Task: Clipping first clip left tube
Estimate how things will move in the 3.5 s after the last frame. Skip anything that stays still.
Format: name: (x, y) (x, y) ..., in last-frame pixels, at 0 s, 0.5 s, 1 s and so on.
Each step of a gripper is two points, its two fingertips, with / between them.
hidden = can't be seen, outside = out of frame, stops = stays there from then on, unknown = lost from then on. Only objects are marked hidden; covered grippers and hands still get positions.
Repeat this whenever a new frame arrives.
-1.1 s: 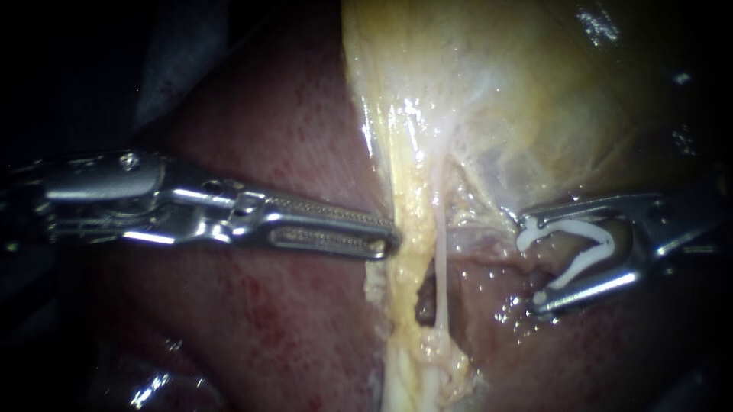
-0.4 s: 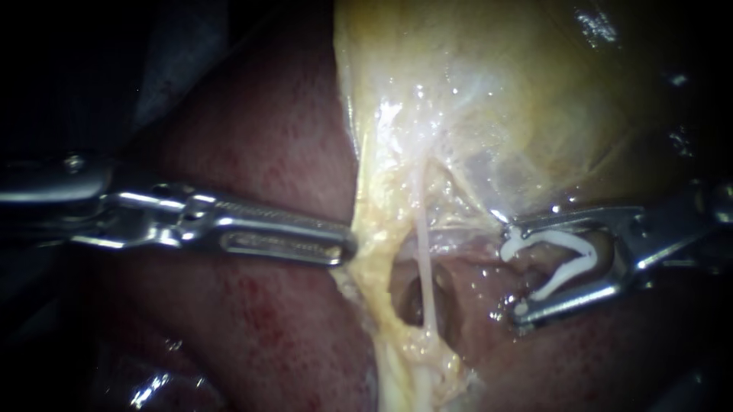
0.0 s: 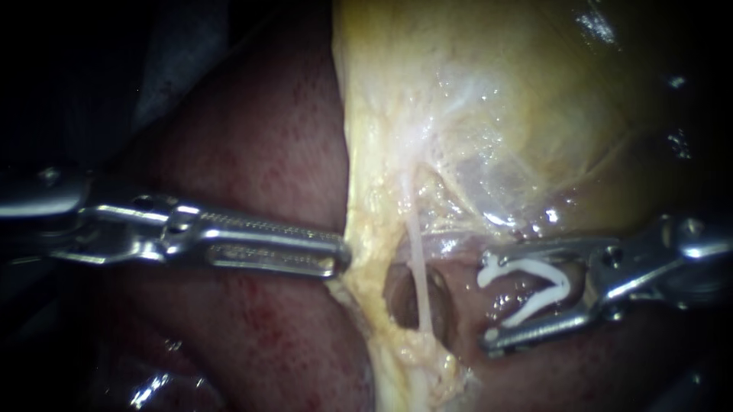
white surgical clip: (526, 292) (473, 322) (443, 320) (425, 322) (403, 329) (385, 337) (373, 344) (366, 338)
right gripper: (480, 256)/(486, 348) (434, 291)/(427, 374) (407, 292)/(399, 370) (391, 293)/(379, 370) (370, 302)/(361, 375) (352, 312)/(345, 381) (339, 324)/(334, 387) (332, 336)/(329, 357)

